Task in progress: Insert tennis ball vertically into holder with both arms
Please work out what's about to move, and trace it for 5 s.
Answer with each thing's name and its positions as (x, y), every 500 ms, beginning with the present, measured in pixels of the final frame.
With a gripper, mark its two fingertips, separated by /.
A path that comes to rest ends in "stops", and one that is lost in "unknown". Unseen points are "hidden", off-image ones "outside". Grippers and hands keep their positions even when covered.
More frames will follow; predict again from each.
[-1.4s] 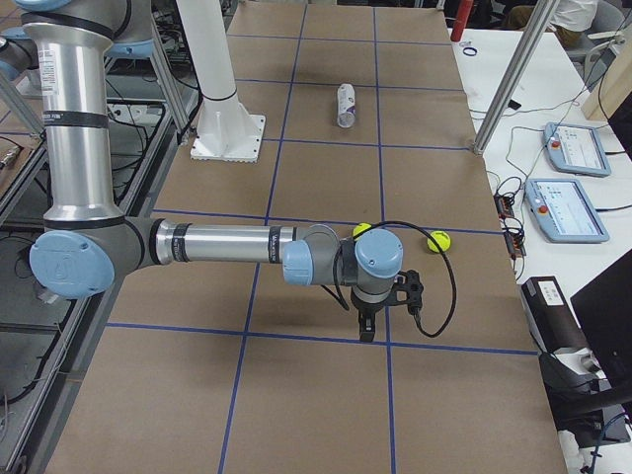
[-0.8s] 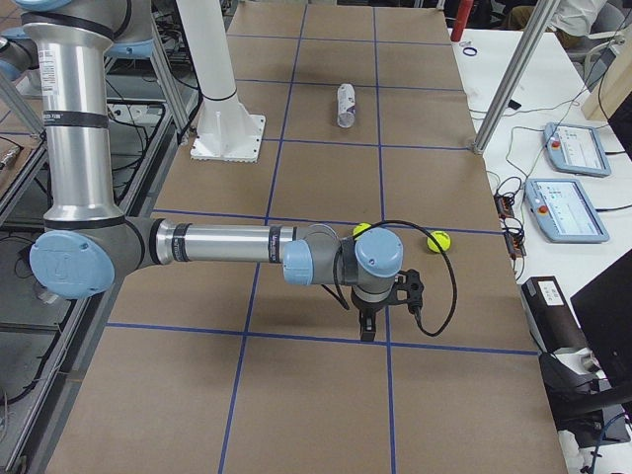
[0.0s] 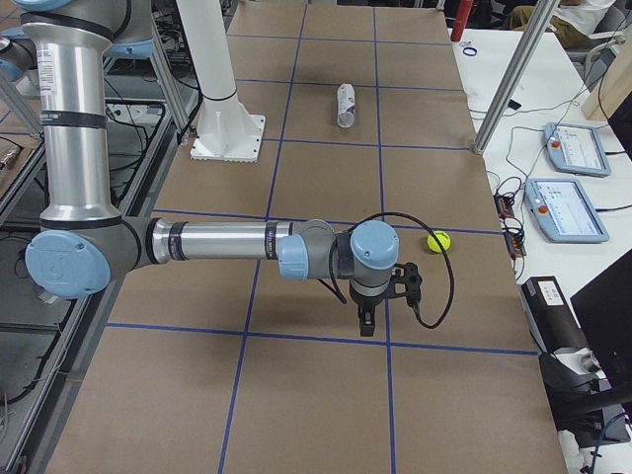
robot's left gripper: outside (385, 1)/(374, 9) (372, 48)/(355, 52) (360, 79)/(340, 80) (361, 89)/(341, 89) (361, 93)/(340, 93) (358, 100)/(337, 101) (357, 106)/(336, 107) (358, 109)/(338, 110) (358, 112)/(337, 113) (357, 114)/(336, 115)
robot's right gripper: (363, 293)/(365, 328) (363, 293)/(364, 328) (359, 295)/(360, 330) (351, 299)/(351, 334) (346, 295)/(346, 330) stops

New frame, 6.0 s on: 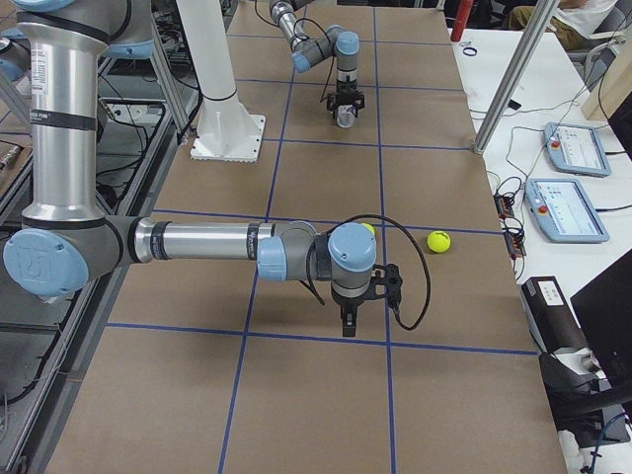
white tennis ball can: (346, 106) (346, 106) (346, 106) (346, 107) (346, 107) (346, 106) (346, 102) (347, 98) (349, 94) (352, 95) (355, 95)
robot's left gripper: (354, 118)/(334, 119) (354, 119)/(334, 120) (354, 120)/(333, 121) (353, 120)/(333, 121) (352, 122)/(334, 123) (354, 120)/(337, 122) (355, 111)/(337, 113) (359, 99)/(340, 103) (365, 84)/(347, 87) (368, 74)/(351, 77) (371, 75)/(354, 76)
robot's right gripper: (348, 293)/(348, 328) (347, 294)/(348, 329) (347, 293)/(348, 328) (347, 293)/(348, 328) (347, 293)/(348, 328) (348, 292)/(349, 327) (349, 289)/(350, 324) (351, 284)/(353, 319) (354, 281)/(356, 316) (355, 277)/(358, 312) (357, 276)/(360, 311)

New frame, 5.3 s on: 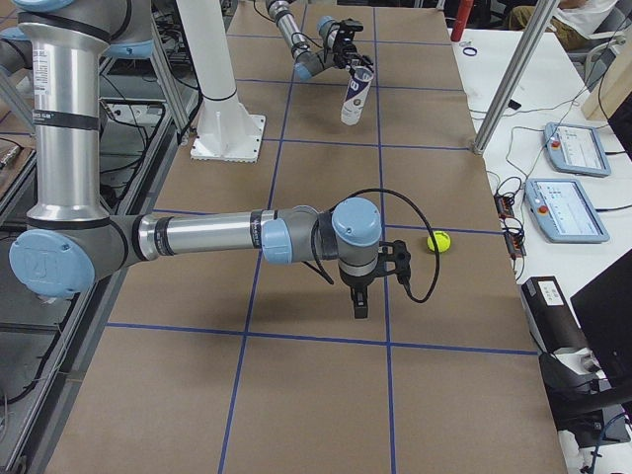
white tennis ball can: (357, 96) (356, 99) (356, 103) (354, 104) (352, 105) (350, 107) (347, 109) stops
robot's left gripper: (371, 75)/(354, 75) (370, 81)/(354, 81) (369, 83)/(353, 84) (368, 84)/(353, 85) (364, 86)/(348, 87) (364, 86)/(347, 86) (361, 88)/(345, 88) (362, 87)/(344, 88) (362, 87)/(342, 88) (362, 83)/(342, 83) (364, 71)/(343, 72)

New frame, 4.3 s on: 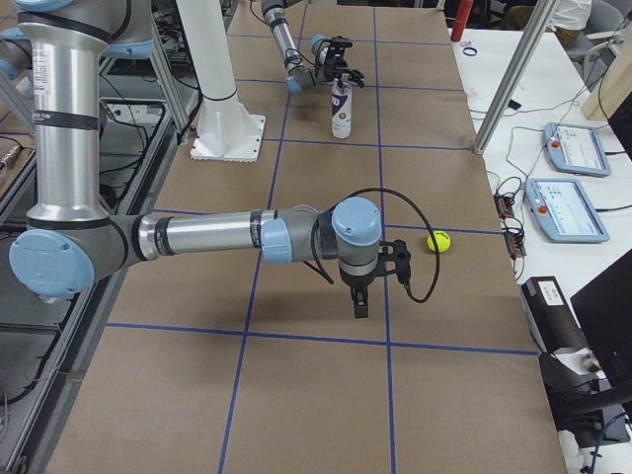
robot's left gripper: (362, 86)/(342, 86) (363, 76)/(343, 76) (363, 67)/(343, 68) (359, 75)/(339, 76) (356, 81)/(336, 82) (352, 88)/(333, 89) stops
robot's right gripper: (357, 276)/(361, 311) (357, 277)/(361, 311) (357, 277)/(360, 312) (360, 282)/(363, 316) (359, 279)/(363, 313) (360, 255)/(365, 286) (370, 224)/(374, 250) (367, 211)/(371, 234) (361, 214)/(366, 237) (363, 217)/(367, 239) (363, 222)/(368, 244)

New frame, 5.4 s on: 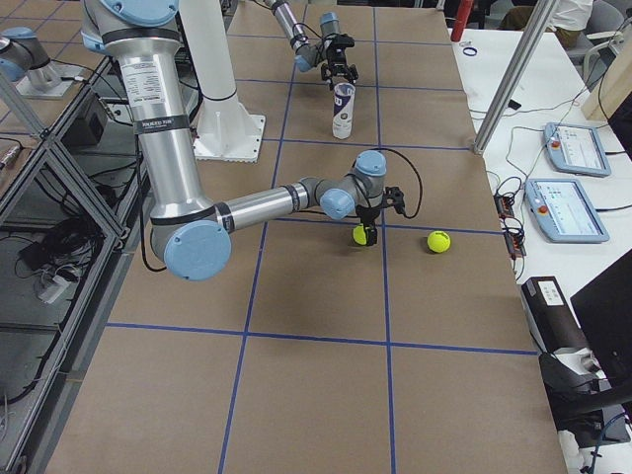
yellow tennis ball: (363, 234) (363, 234) (363, 234) (365, 232) (370, 222) (379, 208) (387, 194) (389, 188) stops
robot's left gripper: (352, 91)/(332, 91) (352, 91)/(332, 91) (352, 91)/(332, 92) (352, 91)/(332, 91) (352, 91)/(332, 91) (351, 94)/(332, 95) (346, 103)/(327, 103) (346, 109)/(326, 109) (349, 110)/(329, 111) stops
robot's right gripper: (364, 223)/(370, 245) (366, 223)/(371, 244) (364, 223)/(370, 244) (364, 225)/(369, 244) (367, 219)/(371, 235) (383, 199)/(387, 216) (390, 183)/(394, 201) (391, 179)/(395, 197) stops

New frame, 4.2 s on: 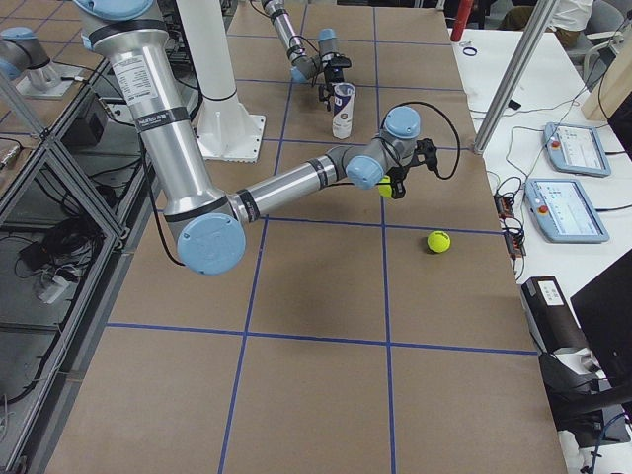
yellow tennis ball: (388, 187) (388, 186) (387, 185) (387, 184) (387, 183) (387, 181) (386, 178) (386, 175) (384, 170) (382, 158) (374, 125)
robot's left gripper: (349, 110)/(330, 112) (350, 111)/(330, 113) (352, 115)/(332, 117) (354, 117)/(334, 119) (351, 119)/(331, 121) stops
robot's right gripper: (390, 178)/(395, 196) (390, 175)/(394, 193) (389, 176)/(394, 194) (389, 176)/(394, 194) (389, 174)/(394, 192) (389, 173)/(394, 191) (389, 171)/(394, 189) (387, 167)/(392, 185) (386, 164)/(392, 181) (383, 150)/(388, 168) (375, 111)/(378, 130)

